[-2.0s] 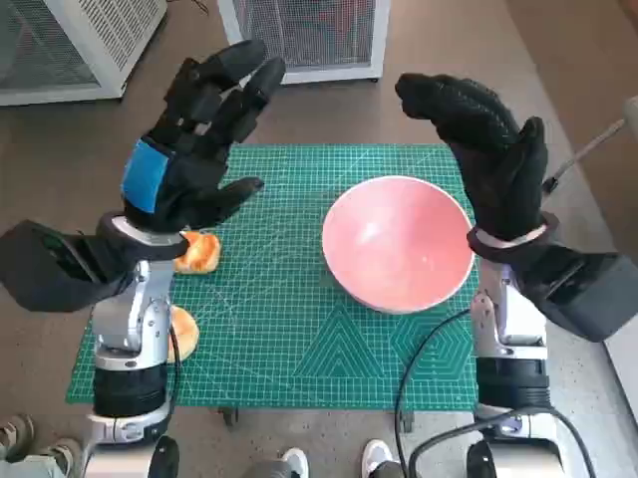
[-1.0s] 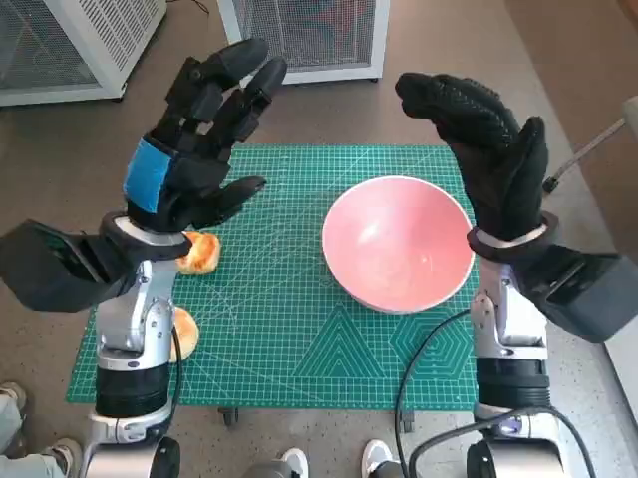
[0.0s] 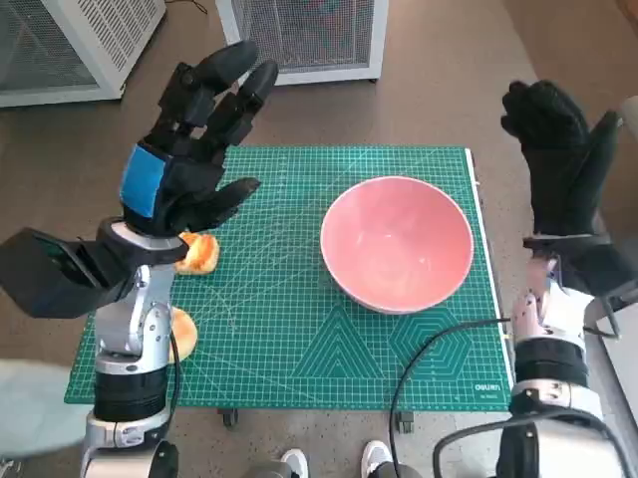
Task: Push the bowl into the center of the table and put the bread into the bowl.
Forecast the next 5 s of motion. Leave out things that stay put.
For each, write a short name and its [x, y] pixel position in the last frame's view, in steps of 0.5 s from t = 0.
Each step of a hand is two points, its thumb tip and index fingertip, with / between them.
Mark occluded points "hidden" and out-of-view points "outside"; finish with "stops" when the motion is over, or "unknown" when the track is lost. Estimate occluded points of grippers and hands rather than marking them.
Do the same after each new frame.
pink bowl: [398, 244] [398, 244] [398, 244] [381, 245] [361, 249] [343, 252] [327, 254] [320, 255] stops
left robot hand: [258, 183]/[274, 65] [256, 183]/[273, 66] [254, 186]/[271, 70] [249, 190]/[265, 74] [241, 198]/[255, 82] [233, 202]/[246, 86] [225, 203]/[237, 89] [217, 204]/[228, 89] [210, 203]/[219, 88] [209, 199]/[218, 85] [212, 193]/[221, 80]
right robot hand: [613, 114]/[538, 84] [579, 138]/[524, 123] [530, 159]/[485, 152] [490, 172]/[449, 169] [460, 178]/[422, 178] [439, 173]/[401, 175] [419, 165]/[382, 169] [428, 143]/[385, 142] [456, 113]/[402, 101] [489, 109]/[399, 83] [525, 122]/[383, 81]
human hand: outside [110, 175]/[110, 202] [135, 151]/[143, 173] [145, 141]/[158, 162] [143, 141]/[157, 160] [135, 146]/[146, 164] [125, 151]/[133, 171] outside outside outside outside

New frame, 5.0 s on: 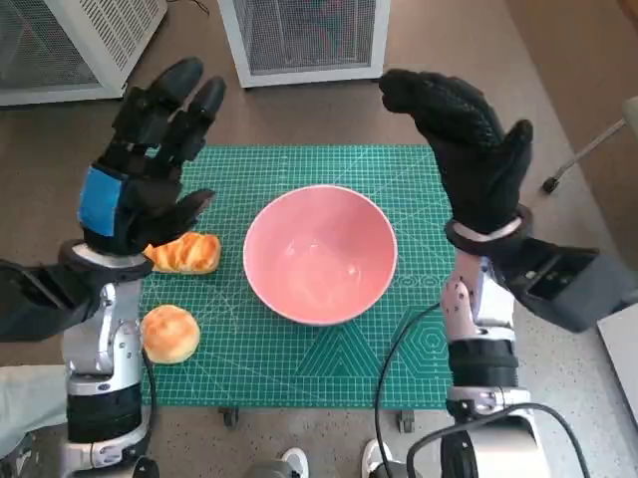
left robot hand: [212, 193]/[221, 80] [221, 189]/[233, 72] [197, 216]/[209, 105] [172, 243]/[185, 138] [156, 266]/[172, 172] [157, 271]/[178, 187] [174, 276]/[195, 203] [179, 274]/[201, 209] [185, 271]/[206, 214] [189, 268]/[210, 217] [186, 266]/[207, 214]
right robot hand: [525, 122]/[383, 81] [523, 140]/[384, 96] [529, 153]/[388, 102] [535, 166]/[393, 108] [537, 173]/[394, 112] [539, 170]/[398, 112] [544, 167]/[402, 113] [547, 168]/[404, 113] [551, 169]/[406, 113] [553, 169]/[408, 114] [555, 172]/[409, 116]

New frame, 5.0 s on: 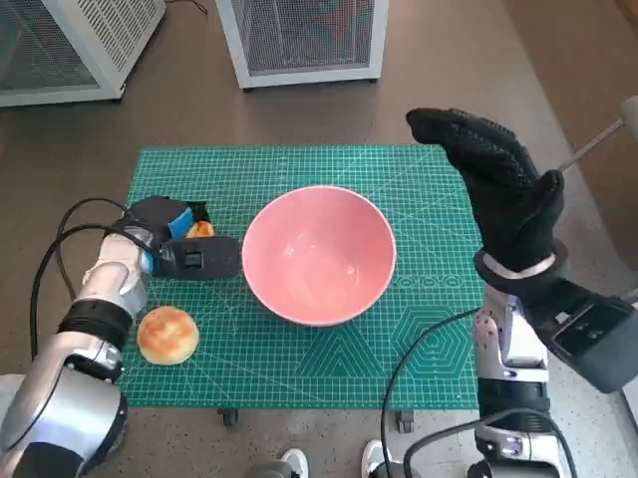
long ridged bread: [178, 243] [181, 221] [217, 187] [287, 215] [306, 241] [308, 245] [315, 277] [319, 273] stops
left robot hand: [186, 266]/[207, 214] [191, 244]/[210, 194] [218, 213]/[254, 164] [273, 245]/[333, 202] [293, 268]/[352, 232] [292, 274]/[355, 231] [279, 280]/[345, 214] [245, 279]/[298, 180] [165, 314]/[204, 200] [132, 369]/[178, 253] [140, 388]/[189, 277]
right robot hand: [555, 172]/[409, 116] [555, 174]/[409, 118] [555, 175]/[409, 118] [554, 177]/[408, 123] [556, 179]/[410, 126] [557, 180]/[410, 126] [554, 181]/[409, 129] [551, 181]/[406, 129] [548, 184]/[405, 133] stops

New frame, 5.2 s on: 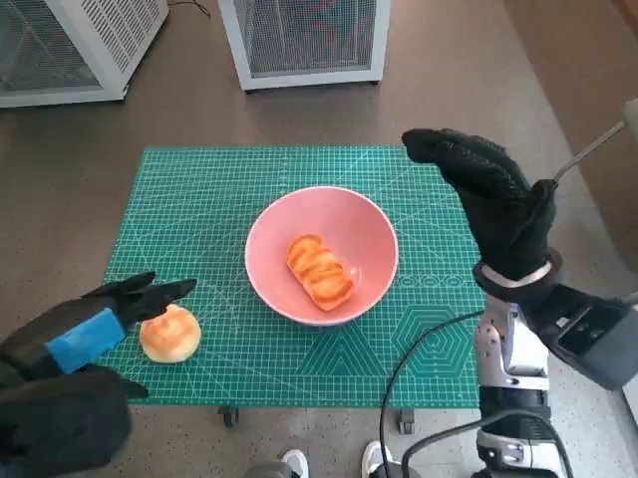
round bun: [168, 335] [168, 335] [168, 335] [168, 334] [166, 332] [164, 331] [161, 317] [167, 269] [224, 233] [265, 230] [299, 235]
left robot hand: [147, 392]/[195, 284] [155, 384]/[198, 288] [164, 376]/[201, 292] [169, 369]/[201, 298] [169, 364]/[199, 305] [169, 359]/[196, 311] [165, 344]/[194, 303] [170, 297]/[202, 250] [223, 260]/[261, 213] [260, 258]/[304, 211] [291, 262]/[340, 216]
right robot hand: [547, 182]/[404, 136] [548, 182]/[405, 137] [549, 181]/[407, 137] [549, 182]/[408, 138] [550, 183]/[409, 141] [550, 184]/[409, 143] [552, 187]/[410, 144] [554, 186]/[411, 145] [555, 184]/[411, 145] [561, 189]/[416, 146] [567, 195]/[422, 148]

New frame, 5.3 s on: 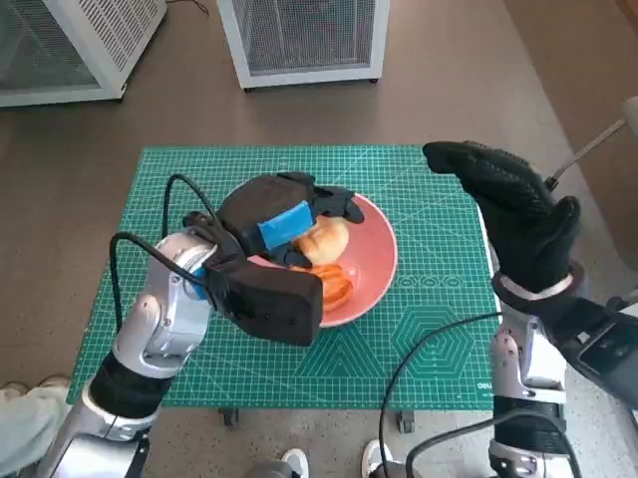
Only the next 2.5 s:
round bun: [320, 237] [326, 244] [341, 247] stops
left robot hand: [310, 265]/[362, 219] [318, 264]/[369, 191] [316, 226]/[337, 101] [281, 175]/[271, 44] [244, 165]/[237, 33] [231, 166]/[228, 27]
right robot hand: [571, 199]/[426, 149] [576, 193]/[431, 145] [588, 168]/[434, 120] [608, 135]/[437, 87] [606, 118]/[436, 71] [600, 107]/[433, 62]

